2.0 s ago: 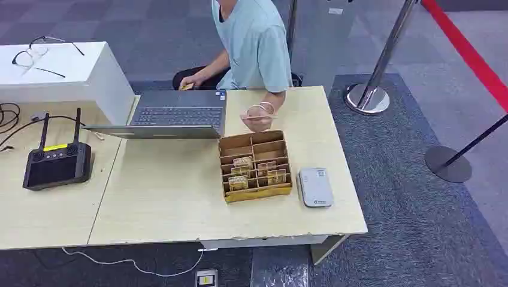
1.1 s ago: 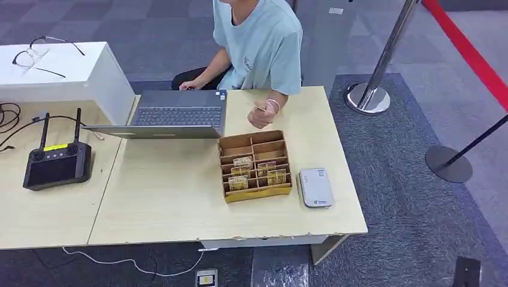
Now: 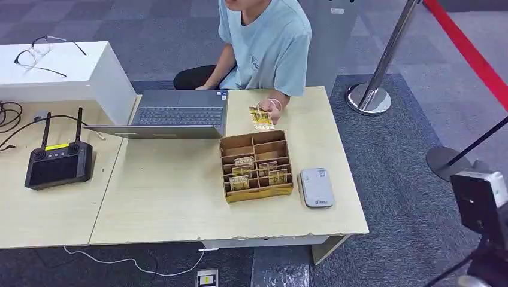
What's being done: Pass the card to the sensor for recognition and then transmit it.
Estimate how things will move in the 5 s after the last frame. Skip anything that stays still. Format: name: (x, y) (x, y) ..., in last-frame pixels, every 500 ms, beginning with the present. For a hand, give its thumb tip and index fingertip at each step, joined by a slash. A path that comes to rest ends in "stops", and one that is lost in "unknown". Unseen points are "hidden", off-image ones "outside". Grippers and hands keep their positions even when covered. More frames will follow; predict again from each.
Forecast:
yellow hotel card: (262, 118) (270, 117) (272, 125) (265, 139) (261, 147) (264, 149) (266, 144) (273, 145) (280, 147) (284, 152) (289, 159)
robot hand: outside outside (282, 183)/(284, 128) (272, 196)/(268, 148) (267, 200)/(260, 154) (268, 191)/(264, 142) (266, 183)/(265, 131) (273, 175)/(277, 124) (282, 170)/(284, 127) (292, 162)/(290, 146) (297, 158)/(293, 152)
human hand on the right: (262, 109)/(259, 113) (268, 112)/(262, 117) (272, 119)/(265, 120) (268, 129)/(263, 128) (266, 135)/(261, 134) (268, 138)/(261, 135) (268, 134)/(263, 132) (273, 137)/(266, 134) (279, 140)/(270, 137) (283, 142)/(275, 142) (290, 151)/(283, 153)

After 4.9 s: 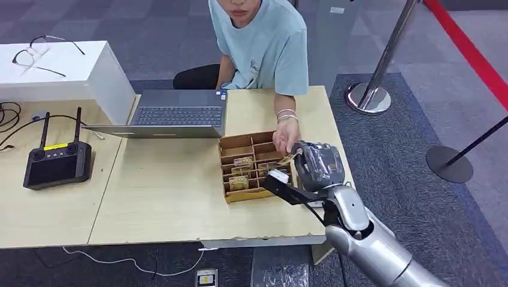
yellow hotel card: (288, 159) (291, 163) (301, 165) (315, 166) (324, 167) (325, 168) (322, 175) (320, 182) (319, 185) (321, 176) (322, 164)
robot hand: (296, 158)/(293, 151) (299, 160)/(296, 154) (309, 162)/(305, 156) (323, 164)/(319, 159) (332, 165)/(328, 160) (332, 166)/(328, 161) (329, 174)/(326, 169) (327, 183)/(323, 177) (326, 186)/(321, 181) (327, 174)/(323, 170) (328, 162)/(324, 157)
human hand on the right: (289, 151)/(283, 153) (292, 152)/(285, 154) (300, 154)/(291, 157) (310, 156)/(300, 161) (320, 143)/(310, 150) (327, 109)/(321, 116) (330, 113)/(324, 119) (332, 117)/(326, 122) (333, 119)/(327, 124) (334, 124)/(329, 130) (328, 143)/(322, 148)

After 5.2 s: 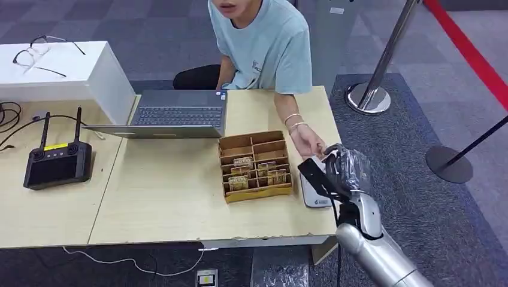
yellow hotel card: (322, 160) (323, 142) (300, 117) (214, 66) (217, 62) hidden hidden hidden hidden hidden hidden
robot hand: (328, 159)/(324, 153) (330, 140)/(326, 134) (328, 146)/(330, 116) (315, 147)/(330, 90) (295, 157)/(300, 110) (287, 158)/(285, 138) (280, 164)/(277, 151) (277, 174)/(274, 157) (279, 176)/(278, 167) stops
human hand on the right: (324, 153)/(317, 159) (324, 138)/(317, 144) (305, 118)/(297, 123) (219, 72)/(215, 76) (215, 64)/(212, 69) stops

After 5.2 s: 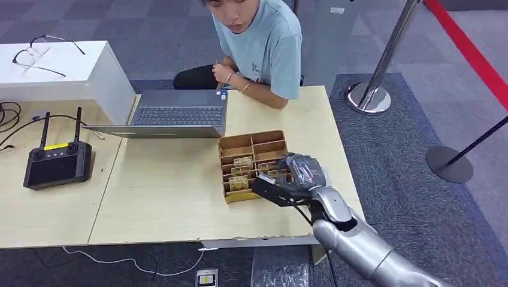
yellow hotel card: hidden hidden hidden hidden hidden hidden hidden hidden (213, 62) (213, 64) (235, 116)
yellow hotel card: (277, 178) (277, 178) (277, 178) (277, 177) (278, 177) (277, 177) (276, 177) (275, 167) (272, 145) (269, 128) (263, 121)
robot hand: (280, 177)/(279, 166) (279, 177)/(279, 165) (278, 177)/(279, 164) (278, 177)/(279, 164) (279, 177)/(279, 166) (279, 177)/(279, 169) (278, 177)/(278, 170) (277, 168)/(276, 162) (275, 148)/(275, 141) (272, 131)/(272, 124) (267, 124)/(266, 116)
human hand on the right: (217, 65)/(214, 70) (216, 65)/(213, 70) (216, 66)/(213, 70) (216, 66)/(213, 71) (216, 66)/(213, 71) (215, 66)/(212, 71) (215, 66)/(212, 71) (215, 67)/(212, 71) (214, 64)/(210, 69) (217, 65)/(208, 69) (239, 109)/(231, 107)

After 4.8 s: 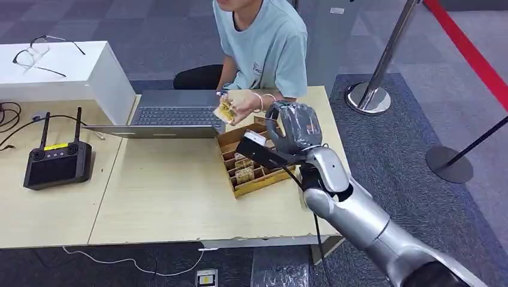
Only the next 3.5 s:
yellow hotel card: (225, 112) (251, 123) (252, 122) hidden hidden hidden hidden hidden
robot hand: (269, 124)/(268, 117) (264, 123)/(263, 114) (260, 126)/(259, 116) (268, 126)/(269, 99) (275, 126)/(280, 82) (304, 130)/(314, 73) (365, 139)/(385, 78) (427, 148)/(456, 83)
human hand on the right: (229, 104)/(221, 101) (256, 116)/(245, 116) (256, 116)/(245, 111) (246, 92)/(239, 92) (235, 69)/(232, 73) (229, 57)/(228, 63) (230, 62)/(228, 68) (232, 68)/(229, 73)

